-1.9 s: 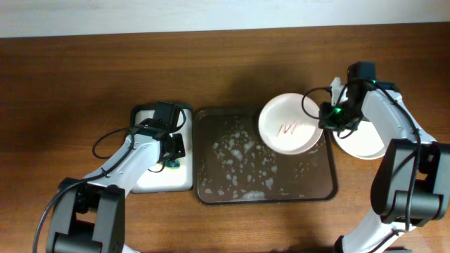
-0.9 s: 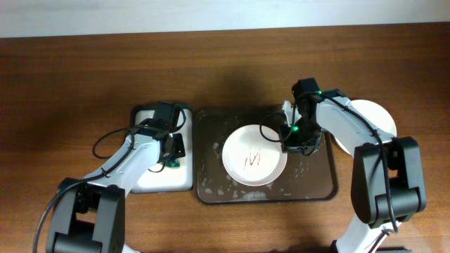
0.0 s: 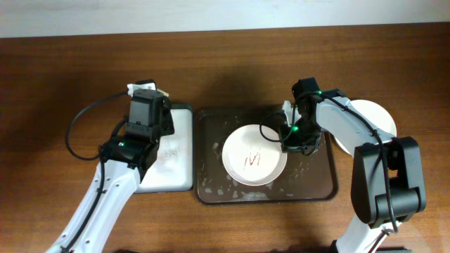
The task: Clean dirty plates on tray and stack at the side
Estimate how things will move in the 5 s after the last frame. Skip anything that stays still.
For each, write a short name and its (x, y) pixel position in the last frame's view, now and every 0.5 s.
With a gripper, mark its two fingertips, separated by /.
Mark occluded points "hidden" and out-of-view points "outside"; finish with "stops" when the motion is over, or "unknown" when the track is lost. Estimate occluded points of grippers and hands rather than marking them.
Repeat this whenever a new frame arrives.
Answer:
white plate with red marks: (255, 155) (247, 158) (243, 159) (243, 159) (243, 159) (242, 159) (240, 160) (240, 160) (240, 160) (244, 155) (263, 132)
green and yellow sponge: (157, 108) hidden hidden (203, 142) (244, 152) (243, 155) (241, 157) (214, 142) (165, 145) stops
robot's left gripper: (153, 112)/(153, 112) (151, 108)/(151, 108) (155, 124)/(155, 124) (204, 138)/(204, 138) (247, 152)/(247, 152) (233, 152)/(233, 152) (241, 156)/(241, 156) (211, 140)/(211, 140) (161, 144)/(171, 142) (151, 151)/(184, 145) (152, 151)/(185, 145)
robot's right gripper: (283, 151)/(283, 151) (282, 151)/(282, 151) (272, 154)/(272, 154) (271, 155)/(272, 155) (271, 155)/(272, 155) (270, 157)/(271, 157) (270, 157)/(270, 157) (270, 158)/(270, 158) (269, 158)/(272, 158) (266, 154)/(270, 154) (287, 128)/(287, 128)

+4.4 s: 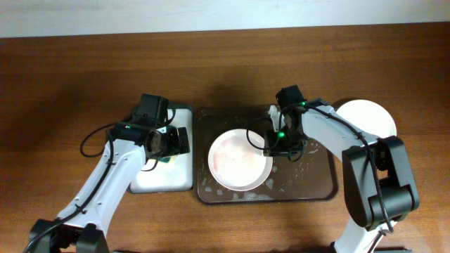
white plate with red marks: (240, 160) (259, 137) (269, 126) (275, 122) (280, 112) (304, 104) (345, 112) (365, 125) (365, 129) stops
robot's left gripper: (151, 150)/(184, 144) (152, 151)/(185, 145) (152, 150)/(185, 143) (152, 148)/(185, 142) (152, 148)/(185, 141) (152, 148)/(185, 141) (152, 148)/(185, 141) (152, 148)/(185, 141) (143, 159)/(178, 152) (112, 178)/(152, 172) (112, 179)/(153, 174)
robot's right gripper: (264, 154)/(274, 154) (277, 136)/(277, 136) (301, 116)/(301, 116) (297, 112)/(298, 112) (298, 100)/(298, 100) (305, 102)/(305, 102) (392, 128)/(392, 128) (340, 126)/(353, 134) (298, 141)/(332, 142) (317, 152)/(357, 148) (316, 152)/(355, 150)

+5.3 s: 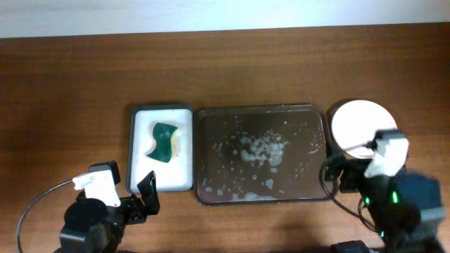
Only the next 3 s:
robot's left gripper: (112, 179)/(153, 174) (112, 179)/(153, 174) (112, 179)/(153, 174) (112, 180)/(153, 175) (99, 177)/(139, 168) (120, 160)/(159, 162) (121, 159)/(159, 162)
robot's right gripper: (328, 142)/(371, 140) (318, 148)/(356, 144) (309, 155)/(345, 151) stops

